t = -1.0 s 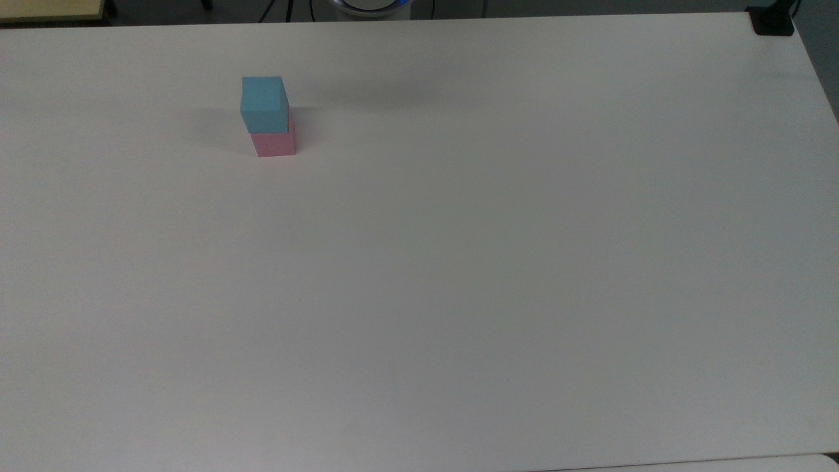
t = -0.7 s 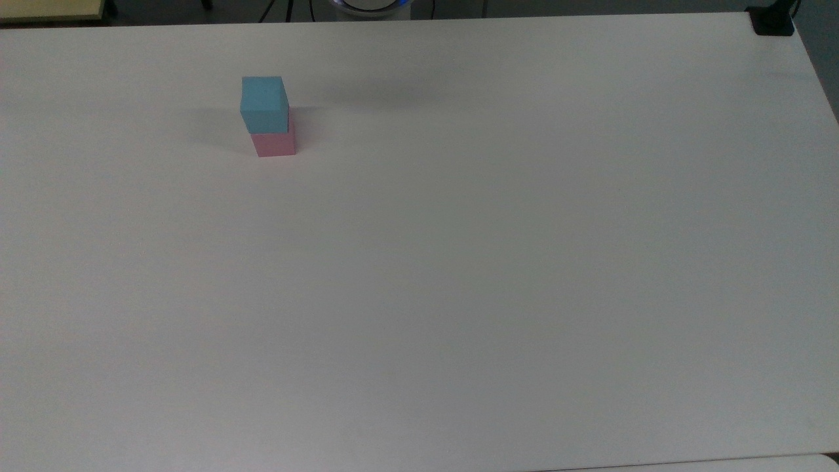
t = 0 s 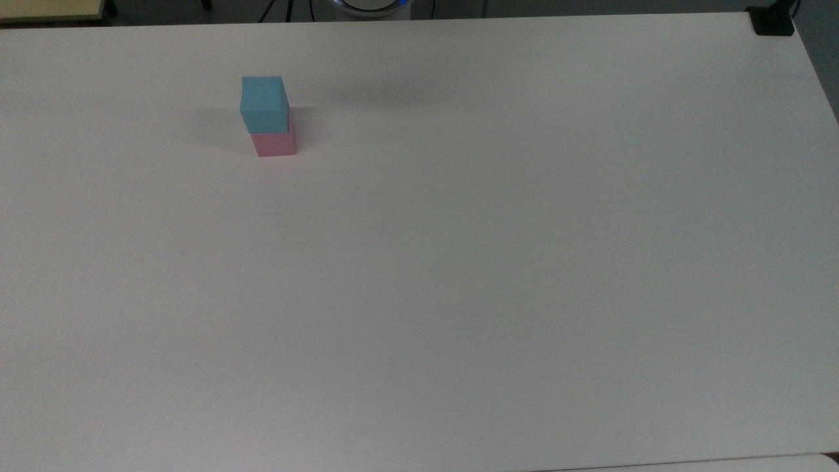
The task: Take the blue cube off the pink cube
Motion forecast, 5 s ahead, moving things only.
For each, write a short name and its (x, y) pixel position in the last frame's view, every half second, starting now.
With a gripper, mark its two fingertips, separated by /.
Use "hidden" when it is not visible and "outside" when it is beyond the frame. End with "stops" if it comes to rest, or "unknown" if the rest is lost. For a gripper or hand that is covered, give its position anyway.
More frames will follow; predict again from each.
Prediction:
blue cube: (265, 105) (265, 105) (265, 105) (265, 105) (265, 105) (262, 106) (220, 120) (187, 189) (187, 205) stops
black two-finger gripper: outside outside outside (217, 77)/(284, 76) (229, 90)/(289, 91) (240, 101)/(284, 106) (196, 109)/(242, 120) (162, 179)/(209, 191) (155, 193)/(214, 202) (142, 180)/(210, 190) (152, 74)/(227, 93)

